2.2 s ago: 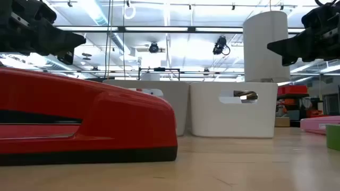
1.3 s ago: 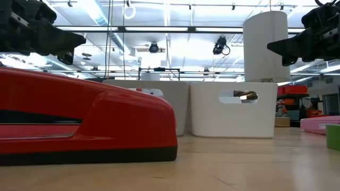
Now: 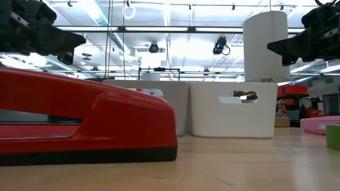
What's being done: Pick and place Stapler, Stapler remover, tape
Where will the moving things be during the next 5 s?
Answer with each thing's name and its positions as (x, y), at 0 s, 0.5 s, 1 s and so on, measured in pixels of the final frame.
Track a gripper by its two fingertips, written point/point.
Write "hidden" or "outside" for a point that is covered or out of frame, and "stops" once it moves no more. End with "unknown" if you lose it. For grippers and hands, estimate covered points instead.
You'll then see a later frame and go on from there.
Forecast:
robot's right gripper: (269, 46)/(268, 46) (269, 46)/(268, 46) (269, 46)/(268, 46) (269, 46)/(268, 46) (269, 46)/(268, 46) (269, 46)/(268, 46) (269, 46)/(268, 46) (269, 46)/(268, 46) (267, 35)/(267, 36) (268, 18)/(268, 19) outside

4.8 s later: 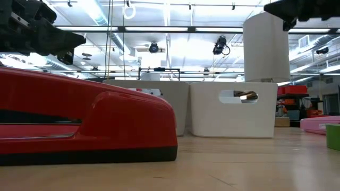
robot's right gripper: (264, 8)/(264, 8) outside outside outside outside outside outside outside outside/(264, 2) (275, 3)/(269, 10) (285, 20)/(275, 27)

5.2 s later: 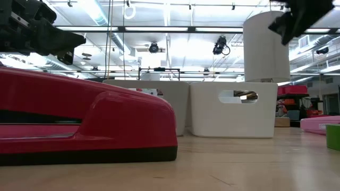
robot's right gripper: (294, 40)/(285, 46) (332, 73)/(316, 79) outside/(318, 75) (339, 54)/(326, 70) outside/(315, 67) (339, 65)/(295, 73) outside/(297, 79) outside/(308, 92) outside/(318, 103) outside/(327, 110) outside/(326, 118)

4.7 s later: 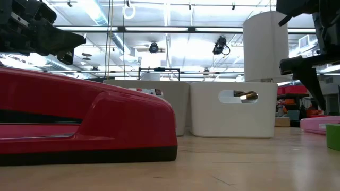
pink and white stapler: (323, 125) (323, 125) (323, 125) (325, 125) (324, 118) (291, 68) (259, 37) (235, 55) (224, 70) (218, 67) (217, 69)
robot's right gripper: outside/(325, 111) outside/(323, 122) outside/(321, 133) outside/(326, 134) outside/(323, 125) (328, 71)/(286, 72) (271, 35)/(241, 36) (240, 67)/(215, 61) (232, 85)/(207, 77) (228, 75)/(202, 70) (225, 75)/(201, 71)

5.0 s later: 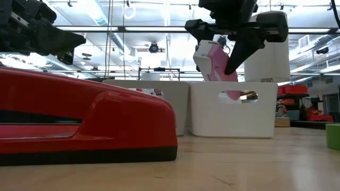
robot's right gripper: (225, 75)/(201, 71) (227, 77)/(202, 72) (234, 80)/(203, 73) (242, 67)/(211, 63) (271, 52)/(237, 52) (317, 62)/(271, 65) outside/(304, 74) outside/(320, 92) outside outside/(339, 139) outside

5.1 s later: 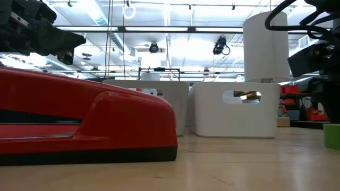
green tape roll: (334, 137) (333, 136) (338, 135) (339, 113) (297, 42) (225, 20) (196, 45) (190, 58) hidden hidden hidden
robot's right gripper: outside outside outside outside (298, 47)/(288, 54) (213, 35)/(213, 40) (195, 53)/(198, 55) (192, 60)/(195, 62) (184, 82)/(186, 82) (178, 92)/(180, 93) (179, 95)/(182, 96)

